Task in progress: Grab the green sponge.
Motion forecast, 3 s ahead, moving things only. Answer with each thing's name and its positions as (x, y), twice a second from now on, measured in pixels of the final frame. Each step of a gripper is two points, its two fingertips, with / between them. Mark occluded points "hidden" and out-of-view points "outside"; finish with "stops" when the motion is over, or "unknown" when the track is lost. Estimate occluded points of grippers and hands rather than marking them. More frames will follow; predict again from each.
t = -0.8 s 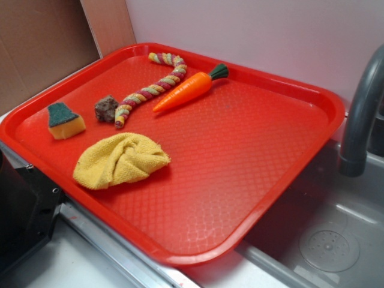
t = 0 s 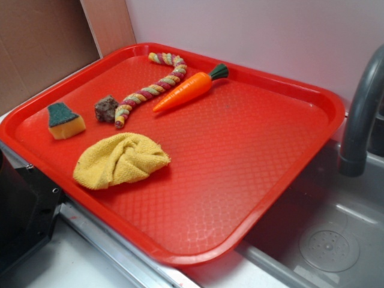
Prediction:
green and yellow sponge: (65, 121) (65, 121) (65, 121) (65, 121) (65, 121) (67, 101) (69, 81)
brown rock: (106, 109) (106, 109) (106, 109) (106, 109) (110, 109) (112, 109) (114, 109)
robot's right gripper: outside/(24, 1) outside/(32, 14) (4, 74)/(50, 54) (27, 104)/(70, 89) (47, 126)/(88, 113) (57, 133)/(87, 125) (59, 113)/(89, 106)

